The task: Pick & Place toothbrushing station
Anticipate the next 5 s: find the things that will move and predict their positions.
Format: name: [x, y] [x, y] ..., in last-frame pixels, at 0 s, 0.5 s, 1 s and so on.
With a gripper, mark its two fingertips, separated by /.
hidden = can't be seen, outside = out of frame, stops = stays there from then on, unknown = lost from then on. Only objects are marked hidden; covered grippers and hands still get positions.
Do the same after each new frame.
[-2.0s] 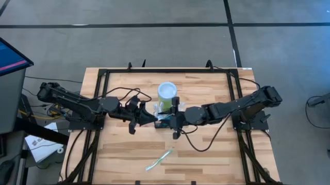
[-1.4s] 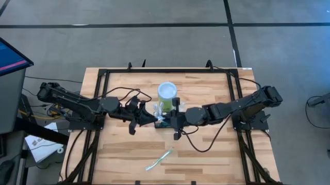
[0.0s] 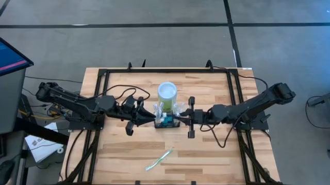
robot's right gripper: [172, 116]/[172, 116] [178, 113]/[178, 113] [174, 113]/[174, 113] [174, 115]/[174, 115] [174, 116]/[174, 116] [172, 118]/[172, 118] [172, 118]/[172, 118] [171, 119]/[172, 118] [172, 121]/[173, 118] [173, 121]/[174, 116] [172, 122]/[175, 114]

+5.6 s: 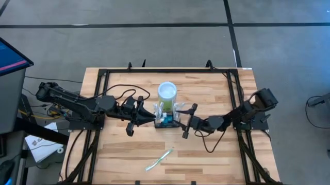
robot's left gripper: [156, 117]/[155, 119] [156, 118]/[155, 121] [157, 132]/[156, 134] [157, 140]/[157, 142] [157, 138]/[157, 140] [154, 146]/[153, 148] [152, 150]/[151, 152] stops
robot's right gripper: [172, 120]/[175, 112] [176, 117]/[179, 109] [173, 125]/[174, 116] [177, 144]/[175, 136] [171, 155]/[169, 149] [164, 160]/[162, 154] [160, 165]/[157, 159] stops

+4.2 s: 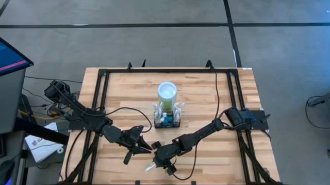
wrapped green toothbrush: [159, 160] [159, 160] [159, 161] [159, 162] [157, 167] [157, 175] [160, 171] [166, 153] [171, 137] [175, 129] [176, 124]
robot's left gripper: [152, 150]/[151, 152] [152, 150]/[151, 152] [152, 150]/[151, 152] [152, 150]/[151, 152] [152, 151]/[151, 153] [151, 151]/[150, 154] [151, 151]/[150, 154] [152, 149]/[151, 151] [152, 149]/[151, 151] [152, 147]/[152, 149] [154, 139]/[154, 142]
robot's right gripper: [156, 167]/[154, 162] [157, 166]/[155, 161] [158, 165]/[156, 160] [157, 162]/[157, 162] [155, 169]/[155, 168] [155, 176]/[155, 176] [160, 174]/[159, 174] [166, 152]/[165, 151] [169, 138]/[169, 137] [179, 126]/[179, 126] [177, 125]/[177, 125]

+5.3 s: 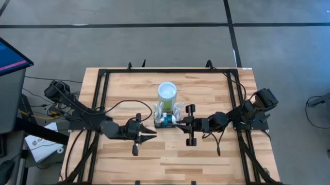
wrapped green toothbrush: [175, 124] [173, 124] [172, 123] [171, 122] [170, 122] [168, 122] [163, 120] [152, 118] [147, 113] [150, 109] [154, 108]
robot's left gripper: [157, 133]/[157, 135] [167, 126]/[166, 129] [169, 122]/[169, 125] [175, 122]/[175, 125] [175, 122]/[175, 123] [174, 123]/[174, 123] [163, 120]/[163, 120] [153, 118]/[153, 118] [148, 113]/[148, 113] [150, 110]/[150, 110] [154, 109]/[154, 109]

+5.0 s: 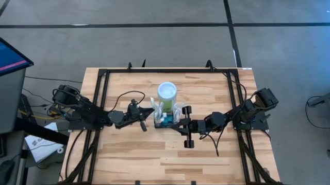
robot's left gripper: [154, 109]/[154, 109] [155, 110]/[155, 111] [156, 112]/[156, 112] [154, 114]/[155, 114] [155, 114]/[155, 114] [155, 114]/[156, 116] [154, 112]/[155, 115] [150, 110]/[152, 112] [141, 105]/[142, 107] stops
robot's right gripper: [171, 127]/[171, 127] [170, 128]/[170, 127] [170, 128]/[170, 127] [170, 128]/[170, 127] [170, 128]/[170, 128] [170, 129]/[170, 128] [168, 127]/[168, 125] [166, 113]/[166, 113] [171, 101]/[171, 101] [179, 96]/[179, 95] [187, 92]/[187, 91]

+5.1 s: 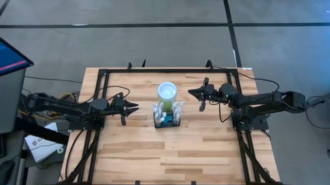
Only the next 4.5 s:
robot's left gripper: [139, 105]/[139, 108] [135, 105]/[136, 108] [132, 104]/[133, 107] [129, 103]/[129, 105] [128, 101]/[128, 104] [129, 102]/[130, 105] [130, 103]/[131, 106] [129, 98]/[130, 101] stops
robot's right gripper: [188, 91]/[188, 91] [193, 92]/[193, 91] [196, 93]/[196, 92] [200, 96]/[200, 96] [201, 100]/[201, 100] stops

